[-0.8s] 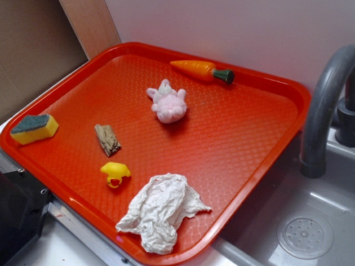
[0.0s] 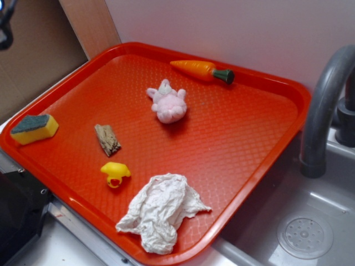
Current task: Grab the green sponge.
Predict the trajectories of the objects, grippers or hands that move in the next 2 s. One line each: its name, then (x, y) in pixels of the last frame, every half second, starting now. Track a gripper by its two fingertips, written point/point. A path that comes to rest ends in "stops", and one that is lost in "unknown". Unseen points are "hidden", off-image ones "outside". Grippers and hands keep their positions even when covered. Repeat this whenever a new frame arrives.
robot's right gripper: outside/(9, 28) (34, 49)/(21, 81) (58, 92)/(46, 124) (52, 107)/(37, 136) (50, 118)/(41, 138)

